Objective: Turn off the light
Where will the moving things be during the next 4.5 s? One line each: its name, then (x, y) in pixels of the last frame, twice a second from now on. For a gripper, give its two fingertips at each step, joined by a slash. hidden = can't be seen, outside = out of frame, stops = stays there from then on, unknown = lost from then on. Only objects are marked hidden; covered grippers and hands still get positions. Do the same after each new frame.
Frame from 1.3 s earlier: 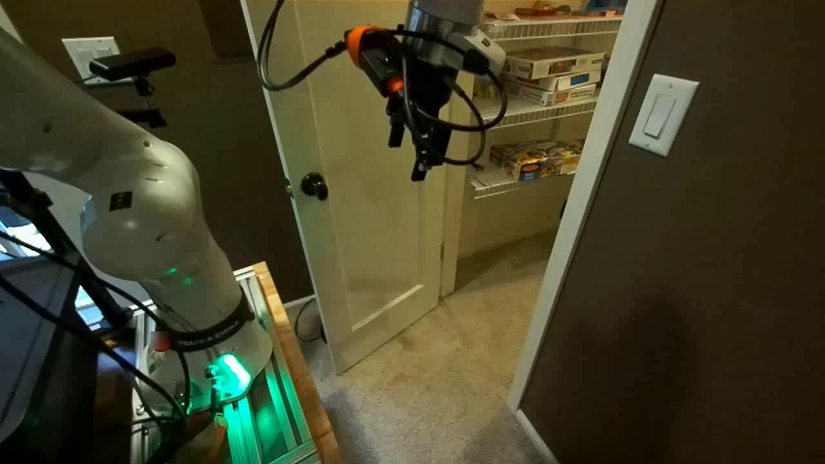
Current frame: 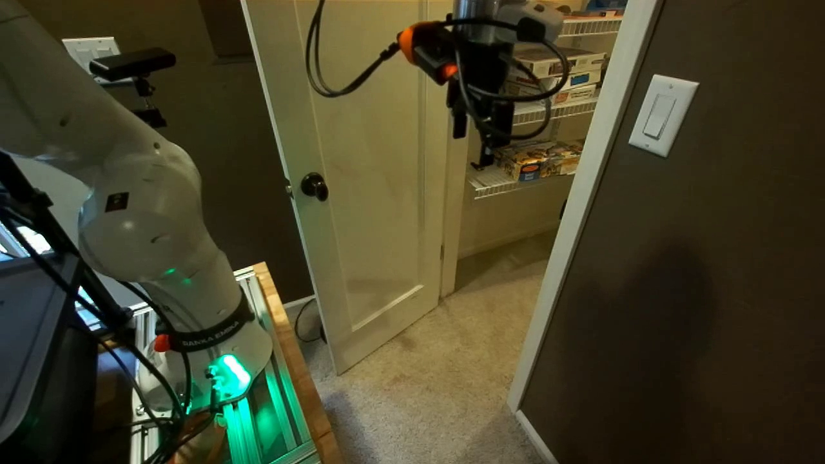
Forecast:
gripper: (489, 164)/(465, 139) (567, 144)/(551, 135) (606, 138)/(606, 138) (636, 138)/(635, 138) (648, 137)/(648, 136) (646, 139)/(646, 139) (608, 172)/(607, 172) (541, 174)/(529, 166) (514, 150)/(490, 135) (484, 139)/(456, 122)

